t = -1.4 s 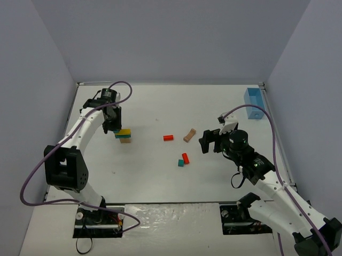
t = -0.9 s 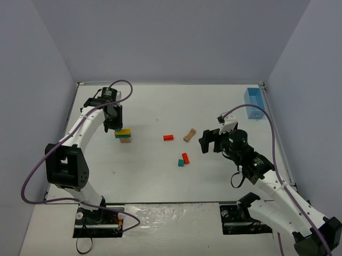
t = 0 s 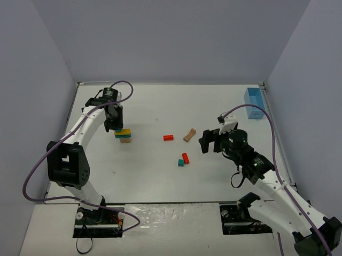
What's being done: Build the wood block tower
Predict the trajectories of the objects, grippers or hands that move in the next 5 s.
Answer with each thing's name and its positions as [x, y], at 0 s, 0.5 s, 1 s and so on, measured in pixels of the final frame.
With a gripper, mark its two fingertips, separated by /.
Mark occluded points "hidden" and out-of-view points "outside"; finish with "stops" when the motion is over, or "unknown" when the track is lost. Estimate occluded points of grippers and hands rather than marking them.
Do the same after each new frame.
left gripper: [114, 129]/[122, 129] [114, 129]/[121, 129] [114, 130]/[121, 129] [113, 130]/[121, 130] [113, 130]/[120, 130] [113, 130]/[120, 130] [112, 130]/[120, 130] [110, 130]/[121, 129] [107, 125]/[122, 125] [151, 148]/[162, 143] [177, 161]/[186, 154]
right gripper: [204, 153]/[199, 140] [204, 153]/[199, 140] [204, 153]/[199, 140] [204, 153]/[199, 140] [204, 153]/[199, 140] [204, 153]/[199, 140] [204, 153]/[199, 140] [204, 153]/[199, 140] [204, 153]/[199, 140] [209, 153]/[205, 138] [216, 155]/[212, 138]

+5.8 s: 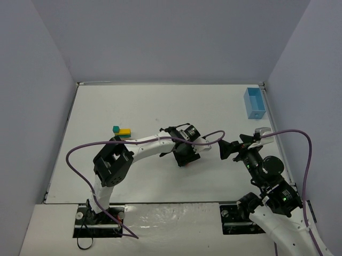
small teal cube: [181, 163] [181, 163] hidden hidden hidden [152, 156] [152, 156] [151, 156] [150, 155] [136, 128] [127, 127]
red cylinder block: [185, 158] [186, 159] [185, 159] [183, 159] [178, 161] [175, 161] [178, 161] [182, 160] [183, 159] [181, 159] [178, 160]
left gripper: [181, 166]/[192, 161] [180, 164]/[190, 160] [178, 167]/[185, 163] [169, 161]/[175, 157] [154, 154]/[161, 156] [148, 155]/[158, 158] [148, 156]/[159, 158] [148, 155]/[155, 156] [147, 154]/[154, 155] [131, 128]/[139, 128] [122, 126]/[130, 126]

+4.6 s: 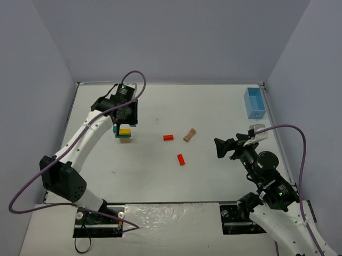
small teal cube: [133, 123] [126, 127] [126, 130] stops
left gripper: [129, 123]/[137, 123] [121, 127]/[129, 127] [122, 129]/[130, 129] stops

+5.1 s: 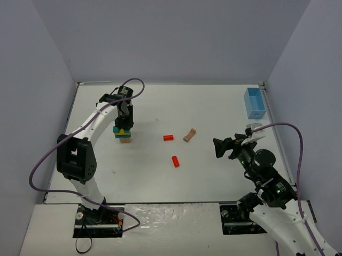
natural wood arch block: [190, 135] [190, 135] [190, 135] [190, 135] [190, 135] [190, 135] [190, 135] [190, 135] [184, 130] [173, 124] [166, 129]
left gripper: [123, 129]/[130, 129] [123, 129]/[130, 129] [122, 129]/[132, 129] [119, 125]/[132, 125] [115, 124]/[130, 124] [109, 144]/[122, 144] [111, 156]/[123, 154] [117, 156]/[126, 154] [131, 149]/[136, 147] [148, 138]/[150, 136] [157, 131]/[159, 129]
right gripper: [217, 157]/[213, 139] [217, 157]/[213, 139] [217, 157]/[213, 139] [211, 154]/[208, 139] [205, 149]/[202, 139] [201, 142]/[191, 138] [195, 138]/[183, 132] [193, 138]/[185, 133] [184, 132]/[179, 126] [170, 125]/[167, 118] [159, 126]/[163, 121]

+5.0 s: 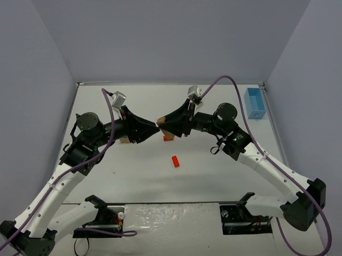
natural wood arch block: [166, 129] [163, 122] [159, 120] [158, 121] [155, 129] [149, 148] [149, 151] stops
left gripper: [157, 131]/[159, 129] [161, 129]/[156, 121] [163, 130]/[156, 121] [163, 129]/[156, 122] [157, 135]/[155, 131] [146, 153]/[151, 151] [146, 153]/[151, 154] [146, 150]/[152, 155] [143, 146]/[156, 151] [130, 158]/[158, 150] [137, 162]/[159, 146]
right gripper: [159, 126]/[163, 121] [156, 120]/[161, 113] [153, 119]/[158, 112] [153, 121]/[157, 111] [163, 121]/[168, 108] [183, 120]/[197, 109] [189, 125]/[202, 117] [194, 131]/[206, 125] [194, 131]/[206, 126] [195, 131]/[207, 127] [196, 133]/[209, 129]

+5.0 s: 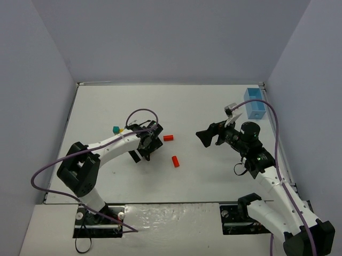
natural wood arch block: [149, 153] [149, 153] [149, 153] [149, 153] [149, 153] [149, 153] [149, 153] [149, 153] [149, 153] [144, 146] [130, 130]
left gripper: [137, 162]/[159, 146] [135, 157]/[158, 145] [134, 157]/[158, 144] [134, 157]/[158, 142] [136, 158]/[159, 142] [139, 159]/[159, 143] [140, 158]/[158, 144] [140, 158]/[157, 145] [140, 158]/[156, 145] [135, 151]/[153, 140] [118, 134]/[141, 127]

